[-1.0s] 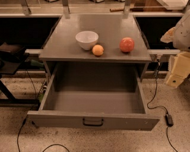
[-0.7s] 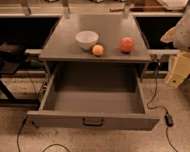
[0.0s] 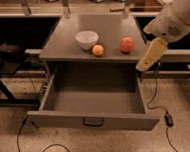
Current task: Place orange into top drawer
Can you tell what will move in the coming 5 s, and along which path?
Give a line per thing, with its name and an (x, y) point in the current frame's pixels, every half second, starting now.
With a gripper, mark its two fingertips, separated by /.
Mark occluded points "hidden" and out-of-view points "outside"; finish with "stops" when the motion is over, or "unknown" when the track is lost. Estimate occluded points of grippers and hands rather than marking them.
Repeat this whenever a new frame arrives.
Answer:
robot gripper with yellow fingers: (140, 69)/(141, 62) (122, 61)/(124, 56) (117, 62)/(120, 56) (105, 65)/(108, 58) (95, 65)/(99, 58) (92, 64)/(96, 56) (91, 62)/(95, 53) (89, 61)/(93, 52) (85, 61)/(91, 51) (84, 61)/(90, 51) (88, 59)/(92, 52)

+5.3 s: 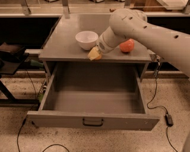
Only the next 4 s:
orange: (96, 54) (98, 61) (100, 68) (100, 76) (94, 86) (88, 94) (85, 98) (86, 100) (86, 101)
robot gripper with yellow fingers: (91, 58)/(93, 53) (93, 66)/(94, 61) (95, 74)/(94, 69) (95, 82)/(94, 77) (89, 91)/(89, 86) (83, 99)/(84, 94) (80, 102)/(82, 96) (80, 103)/(82, 97) (80, 104)/(83, 98)

